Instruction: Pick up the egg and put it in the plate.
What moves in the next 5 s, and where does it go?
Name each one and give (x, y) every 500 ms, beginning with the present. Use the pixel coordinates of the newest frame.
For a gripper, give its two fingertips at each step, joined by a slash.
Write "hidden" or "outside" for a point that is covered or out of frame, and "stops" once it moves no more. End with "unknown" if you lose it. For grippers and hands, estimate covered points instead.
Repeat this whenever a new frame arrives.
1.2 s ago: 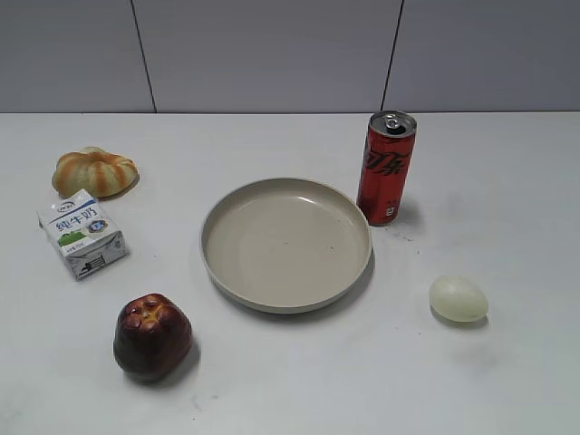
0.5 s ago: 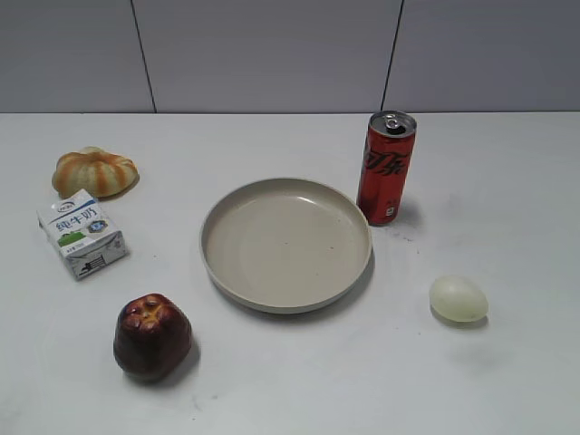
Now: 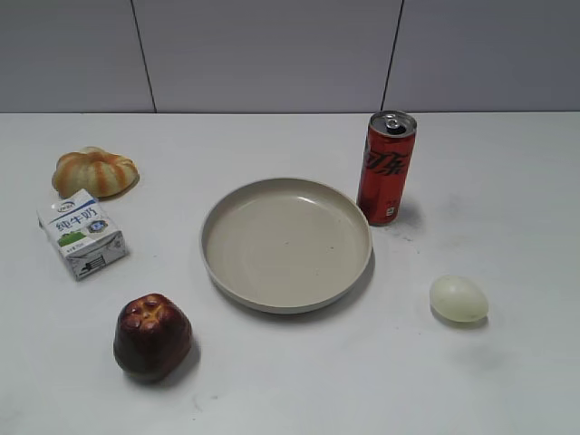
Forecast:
pale white egg: (459, 299) (459, 299) (455, 296) (406, 262) (357, 228) (321, 222) (297, 242) (279, 255) (278, 249) stops
robot's right gripper: outside (546, 261)/outside (454, 294)/(462, 246) (448, 329)/(452, 282) (413, 289)/(413, 252) (273, 249)/(273, 213) (268, 263)/(268, 213) (285, 104)/(305, 57) (524, 5)/outside outside outside

